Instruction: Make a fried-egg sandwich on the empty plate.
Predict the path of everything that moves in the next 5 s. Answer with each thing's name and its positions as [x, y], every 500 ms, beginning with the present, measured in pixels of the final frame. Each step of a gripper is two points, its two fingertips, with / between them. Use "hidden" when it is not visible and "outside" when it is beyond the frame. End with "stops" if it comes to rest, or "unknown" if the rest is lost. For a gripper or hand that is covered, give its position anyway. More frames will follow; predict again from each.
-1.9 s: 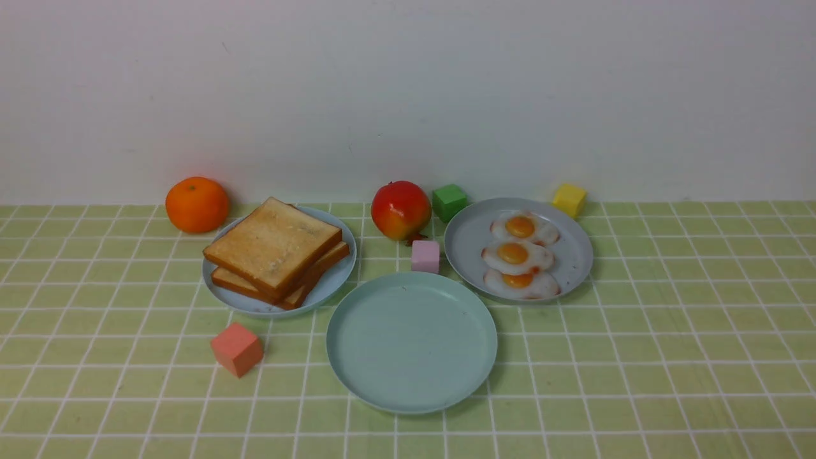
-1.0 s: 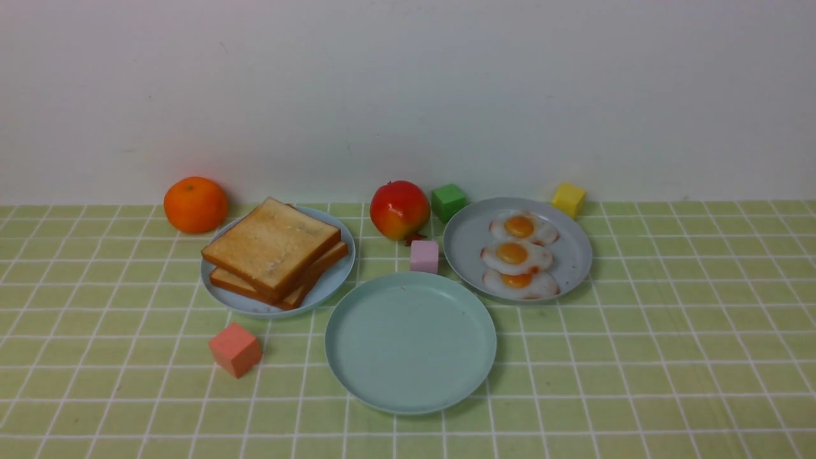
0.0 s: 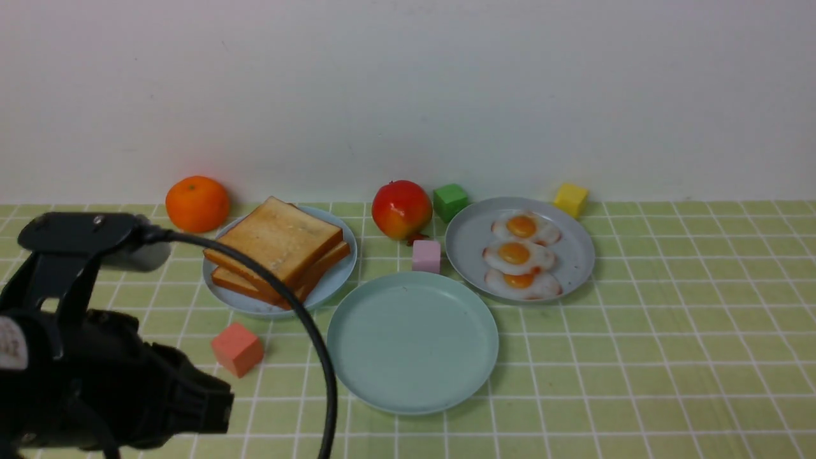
toast slice: [273, 245] [273, 245] [273, 245] [272, 246] [273, 228] [376, 302] [405, 330] [412, 348] stops
robot's left gripper: [211, 405]/[211, 405] [284, 279]/[284, 279] [293, 239]/[312, 248] [295, 244]/[319, 257] [297, 214]/[304, 217] [428, 311]/[434, 317] [439, 323]/[451, 335] [426, 267]/[456, 289] [294, 217]/[294, 217] [183, 329]/[183, 329] [188, 333]/[188, 333]
robot's right gripper: outside outside outside outside outside outside outside outside [612, 294]/[641, 300] [541, 241]/[570, 257] [526, 245]/[556, 260]

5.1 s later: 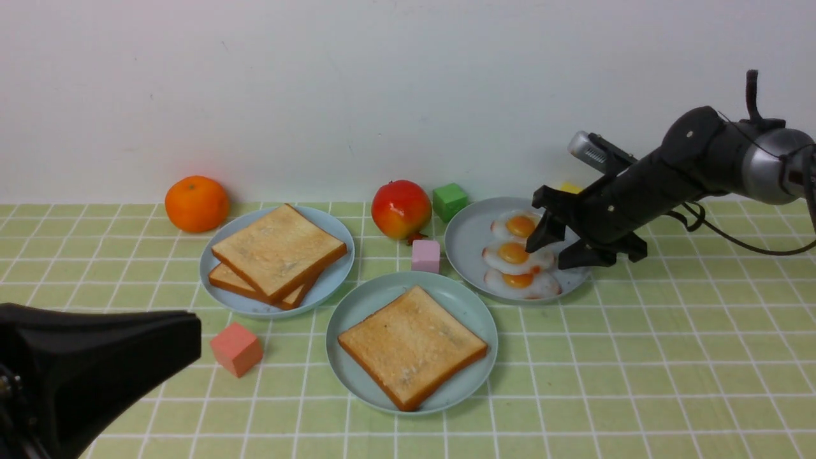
fried egg: [516, 256] [515, 256] [510, 256] [493, 214] [400, 323] [413, 338] stops
robot's left gripper: [189, 334]/[189, 334] [190, 335]/[190, 335] [191, 336]/[191, 336] [180, 328]/[180, 328] [177, 337]/[177, 337] [175, 344]/[175, 344] [283, 379]/[283, 379] [289, 273]/[290, 273] [270, 269]/[300, 290] [264, 270]/[287, 286] [265, 278]/[291, 298]
robot's right gripper: [527, 245]/[556, 260] [521, 240]/[548, 257] [536, 240]/[541, 243] [517, 183]/[521, 187] [423, 288]/[428, 292] [445, 291]/[470, 302] [607, 255]/[611, 255] [768, 297]/[769, 297] [795, 349]/[797, 347] [786, 360]/[788, 359] [784, 363]/[787, 362]

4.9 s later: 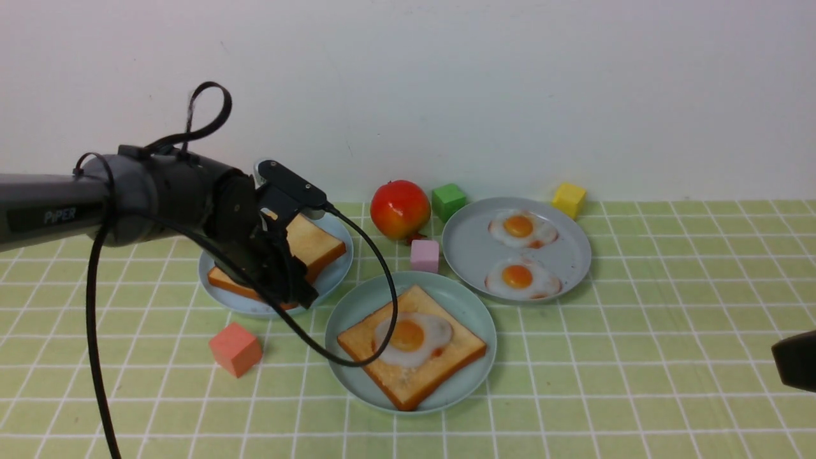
toast slice: [278, 252] [274, 249] [368, 281] [406, 306] [407, 325] [408, 335] stops
robot's left gripper: [264, 277]/[290, 297] [275, 285]/[280, 289] [336, 246]/[338, 249] [402, 347]/[405, 350] [403, 368]/[405, 371] [404, 367]/[417, 386] [415, 300]/[435, 318] [243, 344]/[243, 344] outside outside outside
robot's right gripper: [785, 362]/[788, 360] [782, 369]/[785, 368] outside outside outside outside outside outside outside outside outside

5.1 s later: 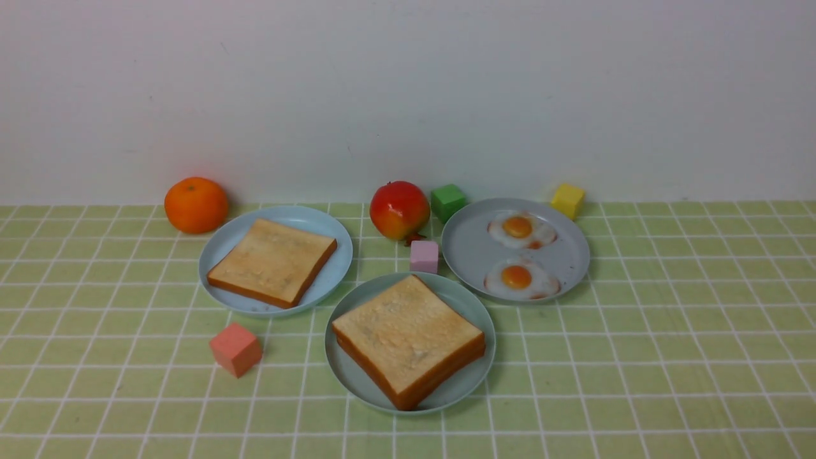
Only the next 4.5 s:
robot's left gripper: outside outside outside outside [92, 449]/[92, 449] outside outside stops

